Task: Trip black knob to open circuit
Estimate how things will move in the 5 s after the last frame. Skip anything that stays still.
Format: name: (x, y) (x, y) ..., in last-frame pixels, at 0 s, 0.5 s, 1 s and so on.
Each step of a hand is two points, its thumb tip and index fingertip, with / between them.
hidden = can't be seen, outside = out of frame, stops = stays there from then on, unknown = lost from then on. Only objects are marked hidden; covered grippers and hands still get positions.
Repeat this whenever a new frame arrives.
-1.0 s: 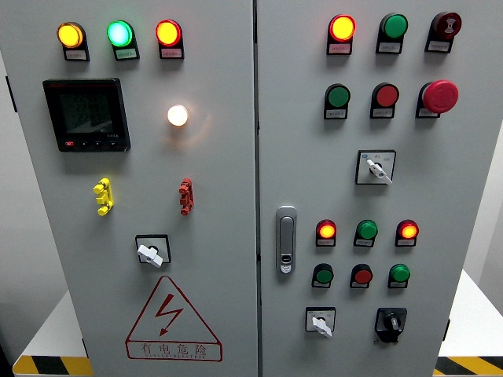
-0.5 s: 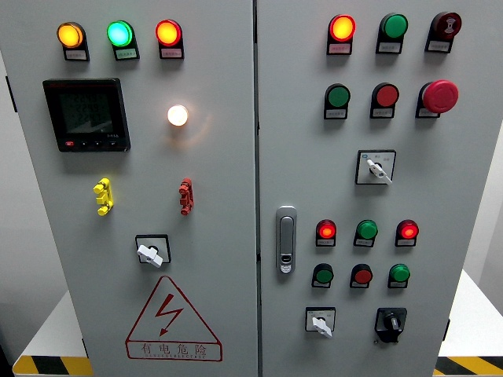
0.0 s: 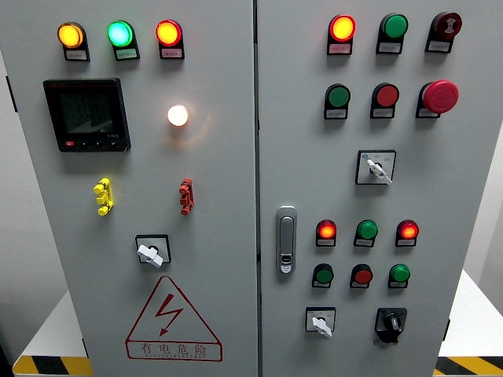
five-fingered robot hand: outside outside outside outside outside outside (408, 374)/(420, 361) (395, 363)/(407, 339) (387, 361)/(399, 336) (382, 360)/(396, 336) (378, 360)/(393, 335)

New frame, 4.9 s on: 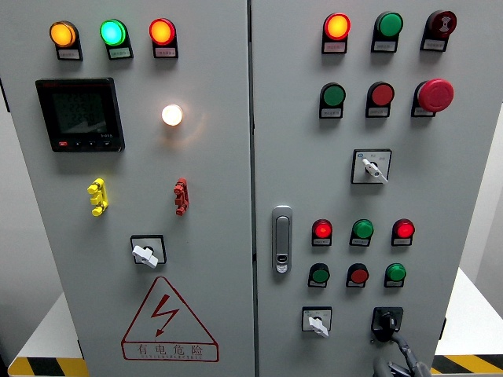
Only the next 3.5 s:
five-fingered robot hand: (379, 360)/(394, 335) (376, 360)/(392, 335) (372, 360)/(388, 335) (370, 360)/(386, 336) (374, 359)/(389, 336) (386, 358)/(399, 334) (400, 361)/(409, 336) (408, 371)/(418, 347)

